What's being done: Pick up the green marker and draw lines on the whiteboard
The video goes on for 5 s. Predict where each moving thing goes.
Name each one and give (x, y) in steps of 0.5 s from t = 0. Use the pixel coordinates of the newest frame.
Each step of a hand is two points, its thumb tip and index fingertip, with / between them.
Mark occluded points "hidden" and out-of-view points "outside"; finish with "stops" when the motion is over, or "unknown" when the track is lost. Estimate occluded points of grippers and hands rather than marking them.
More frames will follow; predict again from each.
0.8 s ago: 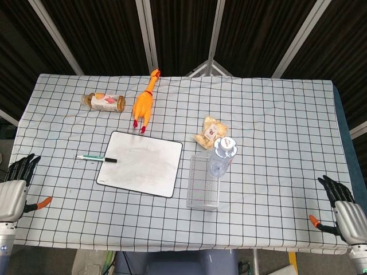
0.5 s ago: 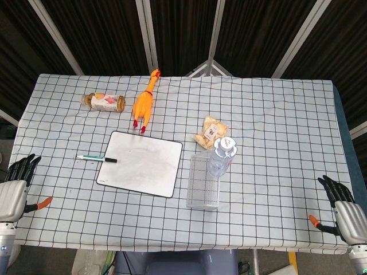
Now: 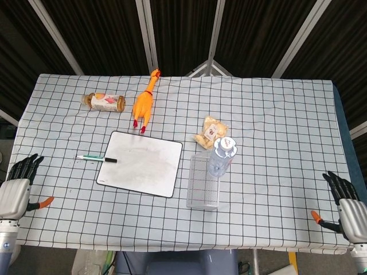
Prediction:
green marker with black cap: (96, 159) (96, 159) (96, 159) (96, 159) (97, 158) (107, 151) (133, 150) (150, 156) (150, 157) (138, 149) (146, 148)
left robot hand: (53, 198)/(44, 156) (61, 182)/(60, 160) (80, 162)/(80, 149) (91, 163)/(93, 152) (98, 161)/(99, 154) (110, 154)/(110, 149) (135, 153)/(134, 148) (151, 158)/(150, 153) (151, 160)/(150, 155) (139, 151)/(138, 146) (146, 150)/(146, 145)

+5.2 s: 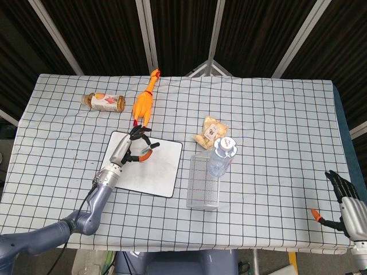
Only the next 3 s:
green marker with black cap: (150, 148) (162, 153) (165, 155) (154, 158) (137, 163) (128, 148) (111, 150)
left robot hand: (151, 151)/(150, 145) (164, 155)/(163, 150) (166, 157)/(165, 151) (155, 161)/(154, 155) (139, 165)/(137, 160) (129, 151)/(127, 145) (111, 153)/(110, 147)

